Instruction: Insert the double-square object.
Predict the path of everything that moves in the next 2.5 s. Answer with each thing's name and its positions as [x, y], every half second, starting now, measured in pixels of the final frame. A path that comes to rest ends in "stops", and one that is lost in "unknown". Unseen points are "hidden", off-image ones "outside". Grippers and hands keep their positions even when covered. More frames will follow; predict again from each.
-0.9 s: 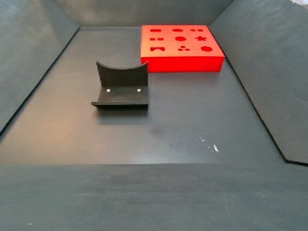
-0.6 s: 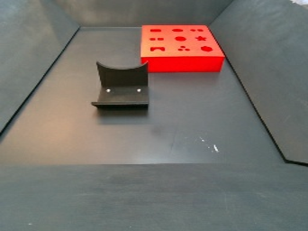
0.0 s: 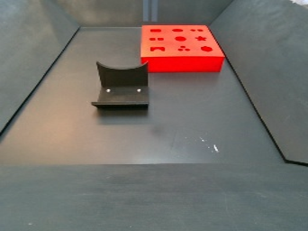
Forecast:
blue-gray double-square peg: [150, 4] [154, 7] [156, 13] [156, 18] [155, 23] [154, 27]

